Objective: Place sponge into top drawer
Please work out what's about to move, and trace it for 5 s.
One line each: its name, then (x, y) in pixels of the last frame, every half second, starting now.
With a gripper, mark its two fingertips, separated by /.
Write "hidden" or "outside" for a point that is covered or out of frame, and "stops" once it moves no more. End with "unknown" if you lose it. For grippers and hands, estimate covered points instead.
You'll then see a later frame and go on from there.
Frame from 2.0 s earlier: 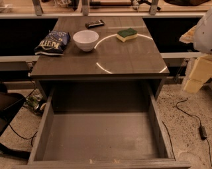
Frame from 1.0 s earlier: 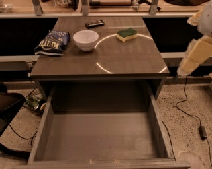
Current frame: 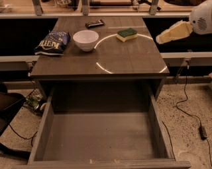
robot gripper: (158, 40)/(177, 25) (153, 32)/(170, 18) (137, 27)/(154, 16) (125, 27)/(140, 18) (125, 27)/(139, 18) (125, 27)/(139, 19) (126, 28)/(139, 18) (125, 30)/(137, 21) (122, 33)/(134, 24) (121, 35)/(133, 26) (120, 36)/(132, 28)

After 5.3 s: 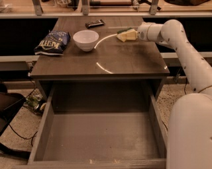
green and yellow sponge: (127, 35) (127, 35) (127, 35) (125, 34) (125, 34) (124, 34) (124, 34) (124, 34) (133, 27) (142, 17) (152, 14)
robot gripper: (120, 38)/(131, 29) (119, 39)/(130, 31) (118, 41)/(129, 32) (119, 40)/(128, 32) (120, 39)/(127, 32) (120, 39)/(127, 32) (120, 39)/(127, 32) (120, 39)/(127, 32) (130, 34)/(137, 25) (139, 25)/(148, 12) (148, 22)/(159, 6)

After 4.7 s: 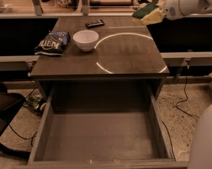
green and yellow sponge: (145, 14) (155, 16) (163, 23) (159, 43) (155, 64) (149, 82) (138, 97) (119, 116) (101, 127) (91, 128) (91, 128)
robot gripper: (142, 22)/(152, 8) (151, 25)/(162, 8) (160, 35)/(172, 13) (159, 55)/(167, 32) (157, 75)/(161, 51) (153, 93)/(154, 69) (142, 109)/(142, 83) (124, 127)/(122, 102) (105, 137)/(105, 114) (94, 137)/(95, 114) (95, 137)/(95, 115)

